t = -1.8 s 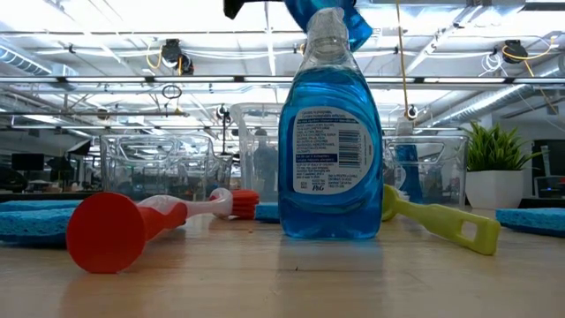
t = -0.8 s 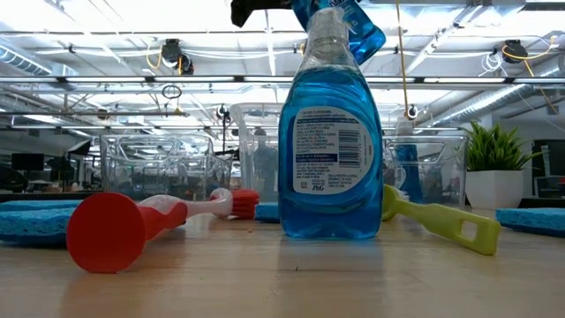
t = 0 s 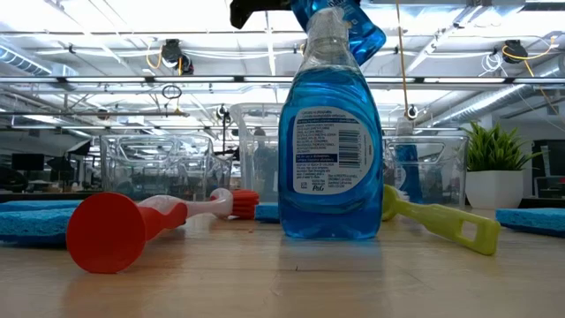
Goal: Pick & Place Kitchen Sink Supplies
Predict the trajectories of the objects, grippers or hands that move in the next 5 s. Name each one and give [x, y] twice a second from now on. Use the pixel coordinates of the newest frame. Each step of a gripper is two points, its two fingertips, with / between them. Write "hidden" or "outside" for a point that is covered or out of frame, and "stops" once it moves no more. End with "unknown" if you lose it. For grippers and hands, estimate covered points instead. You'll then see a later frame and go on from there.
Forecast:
blue dish soap bottle: [343, 23] [349, 30] [373, 34] [388, 61] [387, 86] [379, 107] [368, 126] [363, 144] [363, 158] [364, 164] [363, 166]
robot's left gripper: [304, 1]/outside [293, 13]/outside [282, 21]/outside [266, 43]/[277, 10] [259, 35]/[269, 8] [235, 34]/[244, 6] [221, 25]/outside [219, 25]/outside stops
robot's right gripper: outside/[314, 0] [328, 2]/[326, 11] [361, 14]/[361, 18] [376, 41]/[378, 45] [380, 75]/[384, 79] [372, 88]/[377, 91] [361, 101]/[366, 103] [359, 118]/[365, 119] [359, 131]/[367, 132] [359, 133]/[368, 134] [356, 138]/[367, 139]

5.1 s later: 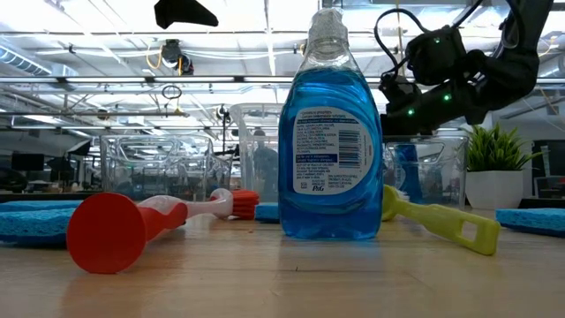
robot's left gripper: [220, 23]/outside [220, 23]/outside [220, 23]/outside [220, 22]/outside [220, 23]/outside [220, 22]/outside [192, 53]/[201, 20] [95, 52]/[114, 8] [20, 12]/outside outside outside/[1, 19]
robot's right gripper: [355, 137]/[368, 138] [355, 136]/[368, 137] [356, 105]/[369, 107] [376, 45]/[387, 50] [395, 1]/[402, 9] outside/[413, 4] [427, 15]/[424, 29] stops

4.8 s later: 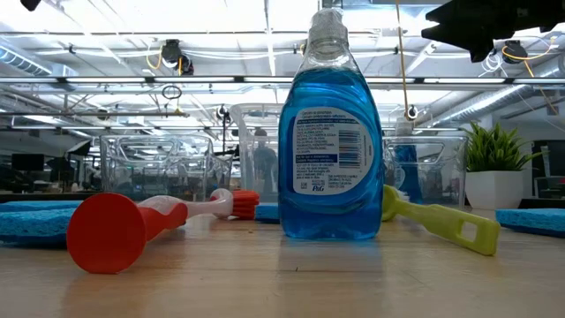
robot's left gripper: outside/[20, 11] outside outside outside outside outside outside outside/[22, 82] outside/[5, 84] outside/[10, 86] outside/[16, 86]

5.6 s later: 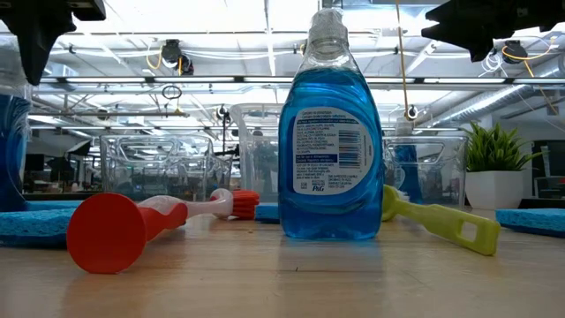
blue dish soap bottle: [5, 138] [10, 137] [13, 137] [12, 121] [11, 81] [122, 62] [234, 43] [329, 30] [358, 41] [376, 48] [385, 48]
robot's left gripper: outside/[33, 86] outside/[45, 91] outside/[35, 90] outside/[2, 73] outside/[25, 12] [150, 16]/outside [229, 20]/[242, 1] [291, 14]/outside [327, 22]/[338, 6] [347, 26]/[357, 11] [354, 31]/[364, 15]
robot's right gripper: [427, 16]/[424, 30] [427, 16]/[424, 30] [427, 16]/[424, 30] [427, 16]/[424, 30] [427, 8]/[423, 24] outside/[417, 5] outside outside outside [403, 7]/[407, 9] [391, 19]/[402, 13]

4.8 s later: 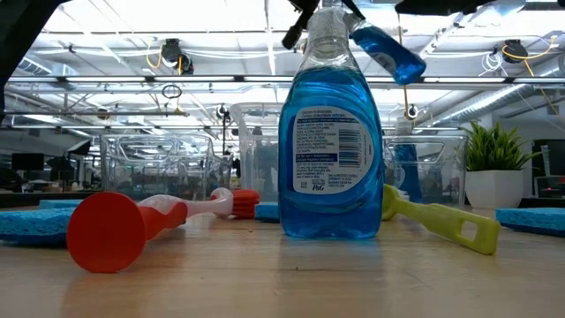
blue dish soap bottle: [382, 49] [388, 46] [394, 44] [398, 42] [398, 44] [397, 47] [395, 51] [394, 54] [392, 57] [384, 65] [374, 74]
robot's left gripper: [352, 31]/[362, 16] [355, 29]/[365, 13] [357, 26]/[368, 10] [360, 22]/[371, 5] [361, 26]/[372, 10] [361, 29]/[373, 10] [361, 29]/[372, 13] [358, 33]/[368, 18] [357, 35]/[367, 21] [361, 29]/[370, 14] [360, 29]/[370, 14]
robot's right gripper: [398, 10]/[406, 8] [378, 22]/[391, 11] [368, 25]/[381, 12] [366, 28]/[378, 16] [368, 27]/[378, 19] [370, 26]/[377, 20] [373, 24]/[375, 23] [384, 21]/[390, 17] [398, 7]/[411, 1] [393, 9]/[410, 3] [385, 14]/[402, 7]

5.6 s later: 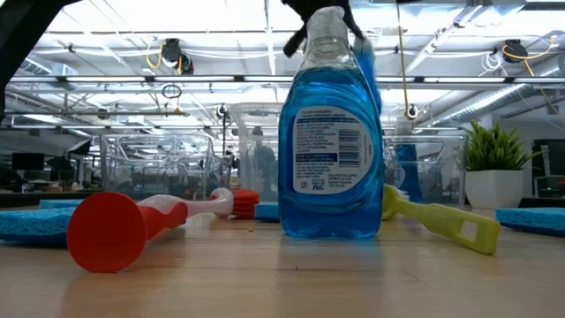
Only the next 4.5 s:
blue dish soap bottle: [362, 85] [417, 148] [416, 158] [410, 161] stops
tall clear plastic container: [288, 160] [260, 160] stops
robot's left gripper: [353, 48]/[361, 39] [367, 64]/[368, 63] [355, 49]/[356, 48] [310, 1]/[311, 1] outside [236, 10]/[238, 8] [201, 29]/[206, 21] [165, 51]/[168, 43] [144, 72]/[146, 64] [137, 87]/[138, 79]

